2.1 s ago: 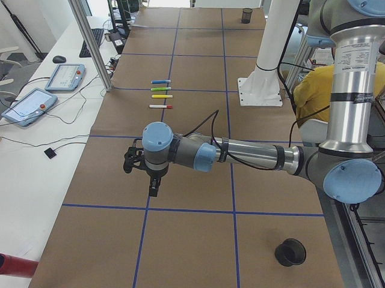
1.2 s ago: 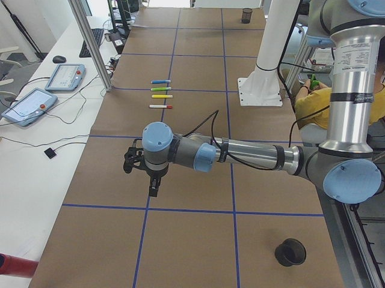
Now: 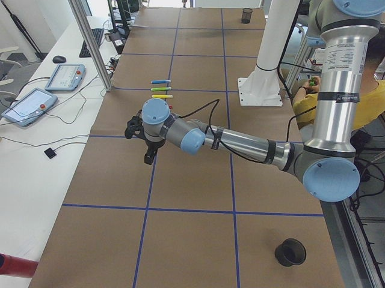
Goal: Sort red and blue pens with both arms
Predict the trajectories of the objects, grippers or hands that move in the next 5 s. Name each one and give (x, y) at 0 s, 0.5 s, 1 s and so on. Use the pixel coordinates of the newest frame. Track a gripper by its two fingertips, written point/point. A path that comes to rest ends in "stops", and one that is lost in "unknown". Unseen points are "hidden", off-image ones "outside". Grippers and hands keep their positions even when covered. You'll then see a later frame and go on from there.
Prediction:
left gripper: (148, 164)/(150, 161) (157, 140)/(159, 137) (165, 120)/(166, 117) (170, 109)/(170, 106) (168, 109)/(168, 105) stops

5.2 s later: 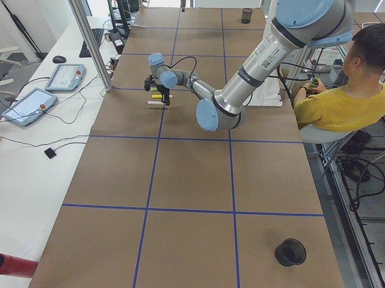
white pen with red cap: (159, 103) (158, 107) (172, 131) (187, 156) (205, 182) (241, 209) (278, 236) (294, 245) (302, 245) (308, 247) (307, 251)
left gripper: (167, 105)/(167, 103) (167, 110)/(168, 108) (181, 135)/(182, 133) (197, 163)/(199, 160) (216, 190)/(218, 187) (254, 217)/(256, 213) (292, 243)/(294, 239) (309, 252)/(311, 247) (317, 253)/(319, 247) (323, 254)/(325, 249) (321, 259)/(323, 253)

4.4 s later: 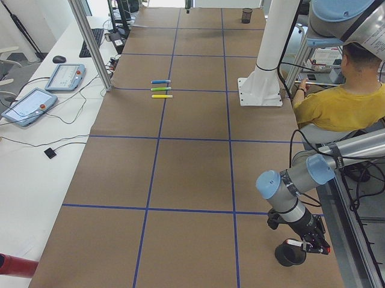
white pen with red cap: (308, 246) (307, 250) (306, 254) (309, 253) (311, 254) (313, 255) (309, 255) (299, 253) (289, 251) stops
left gripper: (324, 253)/(325, 248) (322, 258)/(324, 252) (320, 262)/(323, 256) (322, 262)/(325, 256) (323, 264)/(328, 257) (324, 266)/(331, 258) (323, 266)/(331, 256) (319, 266)/(326, 252) (314, 264)/(321, 246) (286, 240)/(296, 221) (258, 217)/(271, 195)

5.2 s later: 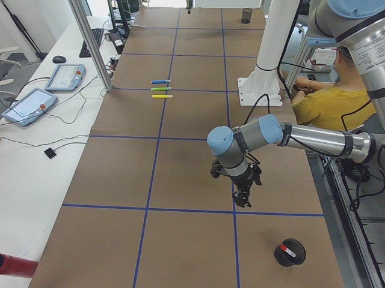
left gripper: (246, 206)/(260, 184) (214, 191)/(226, 170) (182, 181)/(190, 162) (174, 193)/(180, 176) (172, 210)/(176, 196) (173, 218)/(175, 204) (174, 219)/(176, 206) (176, 220)/(178, 206) stops
right gripper: (189, 14)/(189, 11) (188, 13)/(188, 11) (185, 13)/(185, 11) (182, 16)/(182, 13) (178, 19)/(179, 16) (174, 28)/(175, 24) (170, 40)/(171, 35) (165, 51)/(166, 44) (160, 62)/(163, 53) (163, 72)/(165, 63) (165, 78)/(166, 70)

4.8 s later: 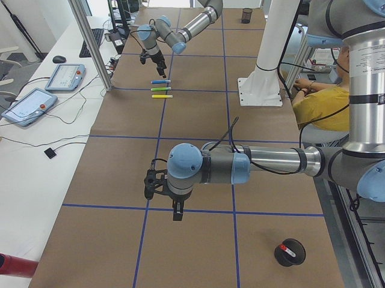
right gripper: (164, 77)/(166, 68) (166, 80)/(167, 73) (167, 82)/(168, 77) (166, 83)/(167, 79) (163, 83)/(163, 79) (163, 83)/(163, 79) (165, 83)/(166, 80) (168, 83)/(169, 80) (169, 83)/(169, 81) (169, 83)/(169, 81) (170, 79)/(170, 77)

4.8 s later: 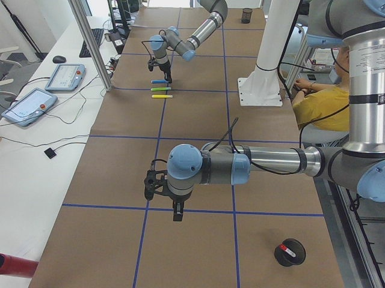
blue pen: (161, 82) (161, 71) (162, 61) (164, 47) (170, 29) hidden hidden hidden hidden hidden hidden
right gripper: (170, 83)/(170, 81) (170, 73)/(170, 70) (171, 62)/(171, 60) (173, 48)/(173, 46) (177, 29)/(179, 27) outside outside outside outside outside outside

